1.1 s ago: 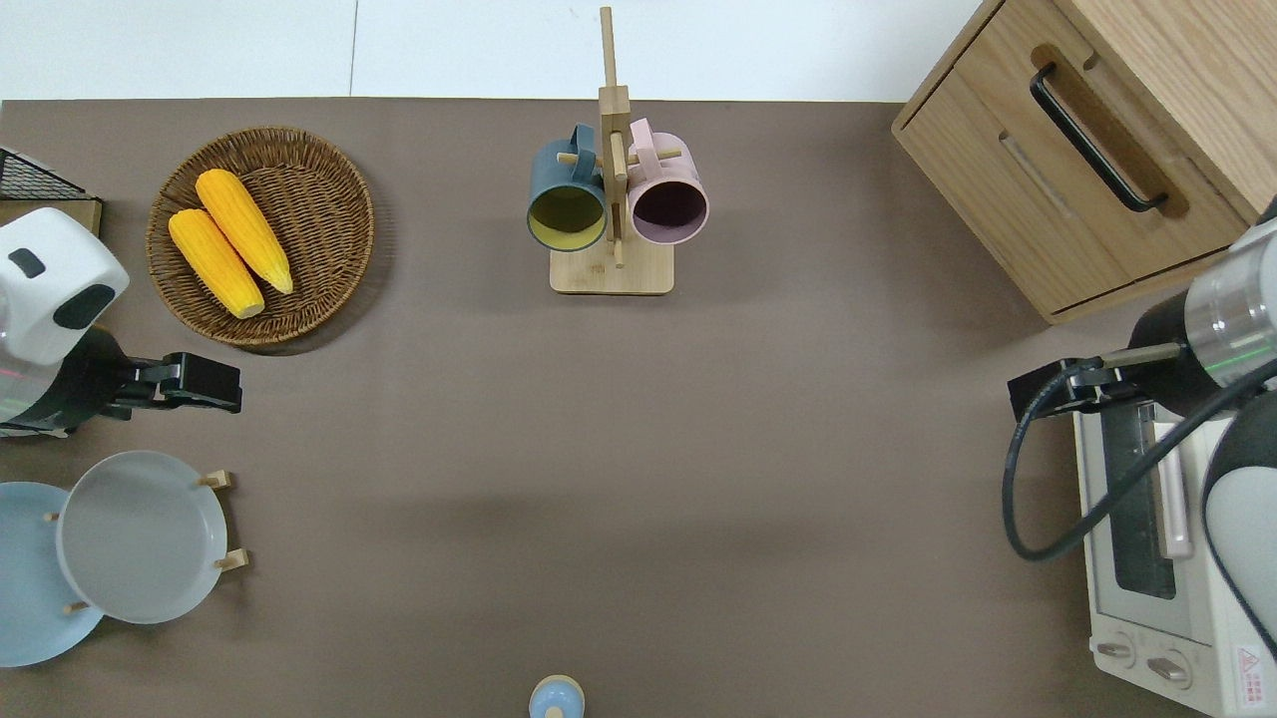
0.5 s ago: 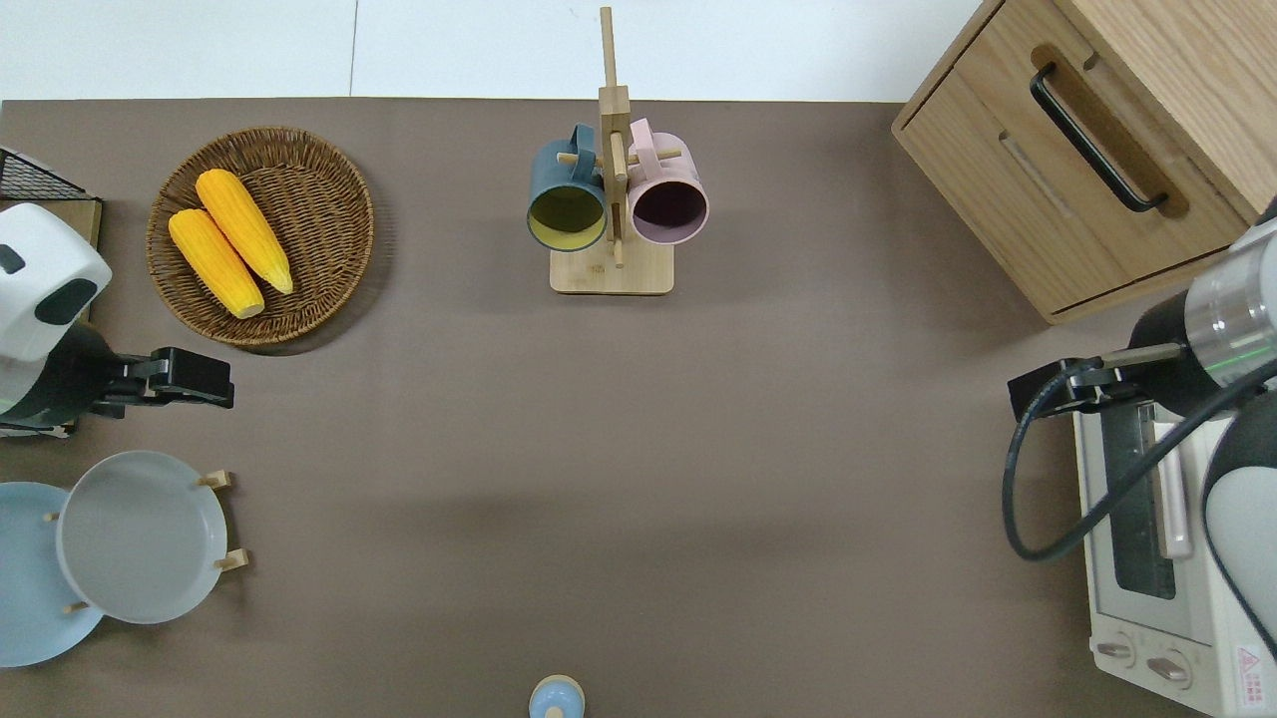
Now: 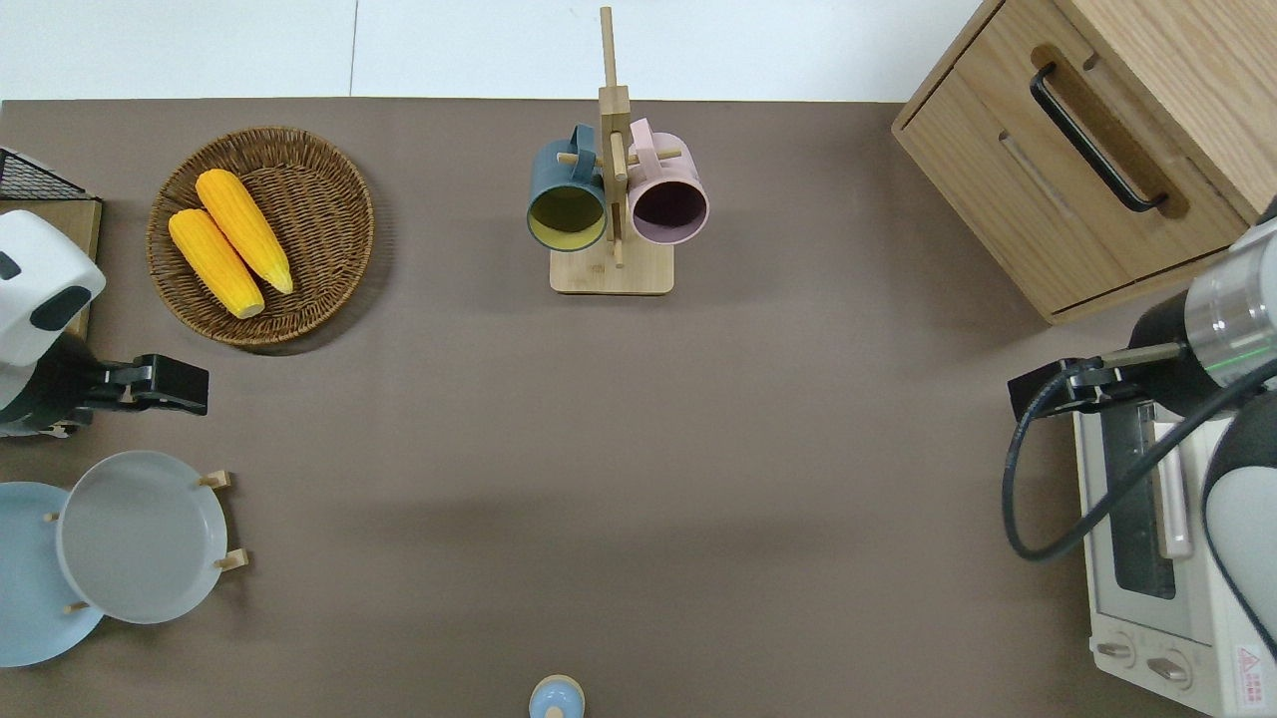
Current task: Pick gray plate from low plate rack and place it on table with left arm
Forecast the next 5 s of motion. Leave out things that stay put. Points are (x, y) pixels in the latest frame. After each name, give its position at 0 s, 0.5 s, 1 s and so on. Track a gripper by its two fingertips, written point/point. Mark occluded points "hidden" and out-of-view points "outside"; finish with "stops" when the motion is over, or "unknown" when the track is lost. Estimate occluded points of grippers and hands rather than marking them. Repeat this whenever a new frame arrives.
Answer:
gray plate: (142, 536) (142, 536) (142, 536) (142, 536) (142, 536) (144, 535) (142, 533) (121, 525) (85, 529) (93, 533) (102, 536)
robot's left gripper: (199, 406)/(91, 416) (100, 441)/outside (70, 493)/outside (110, 527)/(11, 541) (120, 544)/(57, 555) (104, 547)/(93, 549) (104, 547)/(93, 549) (83, 539)/(72, 541) (26, 545)/(14, 548) outside (48, 552)/(36, 555)

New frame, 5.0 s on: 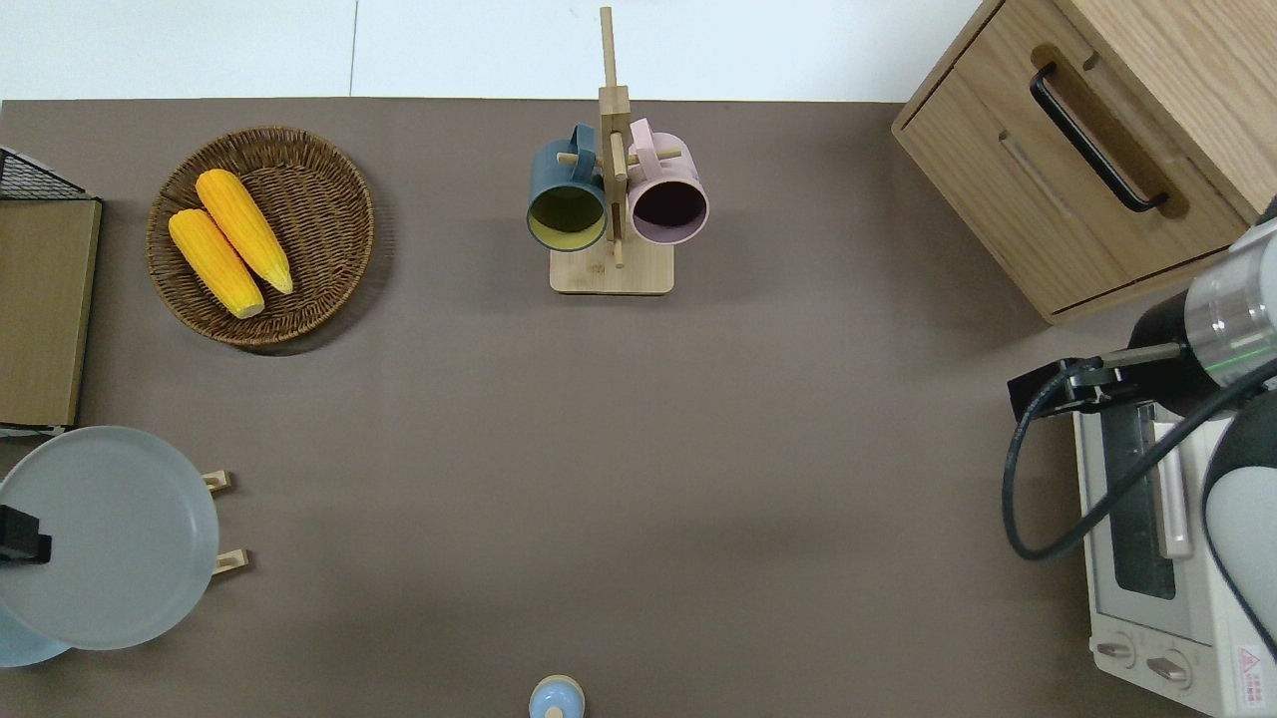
gray plate: (102, 536) (240, 513) (349, 490) (393, 486) (395, 484) (395, 481) (404, 479) (413, 479) (419, 479) stops
robot's left gripper: (48, 552)/(36, 555) (192, 526)/(184, 528) (312, 498)/(305, 501) (358, 492)/(350, 494) (360, 489)/(353, 492) (360, 487)/(352, 489) (361, 487)/(351, 490) (371, 478)/(318, 495) (336, 469)/(264, 482) (237, 409)/(144, 414) (172, 363)/(65, 368)

